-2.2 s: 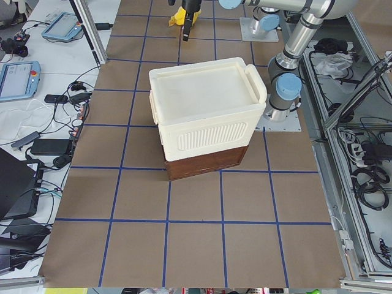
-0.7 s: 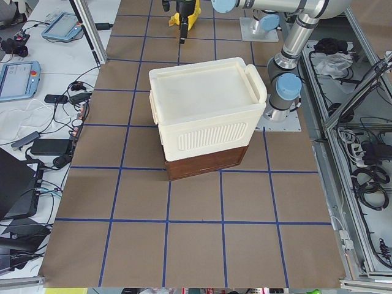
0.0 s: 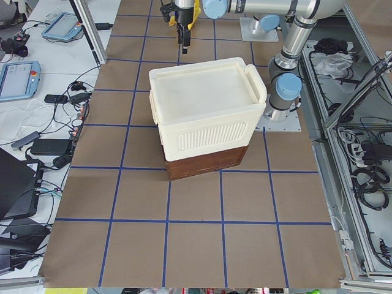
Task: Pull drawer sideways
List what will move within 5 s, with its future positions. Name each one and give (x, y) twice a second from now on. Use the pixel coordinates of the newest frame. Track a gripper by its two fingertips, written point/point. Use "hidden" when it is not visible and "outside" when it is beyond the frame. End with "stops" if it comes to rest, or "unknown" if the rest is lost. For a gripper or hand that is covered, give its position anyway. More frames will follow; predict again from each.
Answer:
black two-finger robot gripper: (185, 53)/(184, 50) (184, 69)/(183, 66) (183, 85)/(182, 81) (184, 89)/(183, 86) (185, 94)/(184, 90) (186, 99)/(186, 95) (186, 100)/(186, 96) stops

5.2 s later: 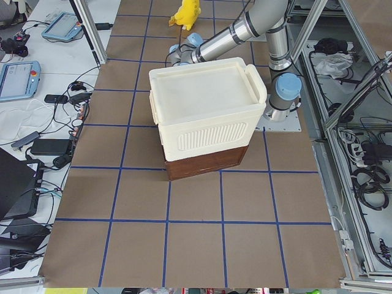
black two-finger robot gripper: (187, 102)/(186, 99) (186, 100)/(186, 98) (186, 98)/(185, 96) (185, 95)/(185, 93) (184, 93)/(184, 90) (183, 90)/(183, 88) (183, 88)/(182, 86) (182, 87)/(182, 84) (182, 84)/(181, 81) (181, 78)/(180, 75) (180, 72)/(179, 69)

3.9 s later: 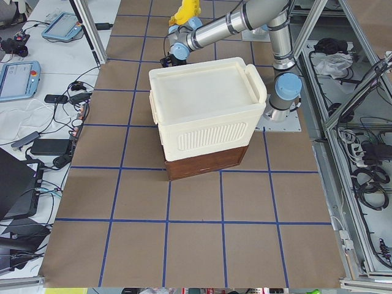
black two-finger robot gripper: (182, 86)/(181, 83) (181, 80)/(180, 77) (180, 74)/(180, 71) (179, 68)/(179, 65) (180, 60)/(180, 57) (181, 52)/(181, 50) (181, 46)/(181, 44) stops

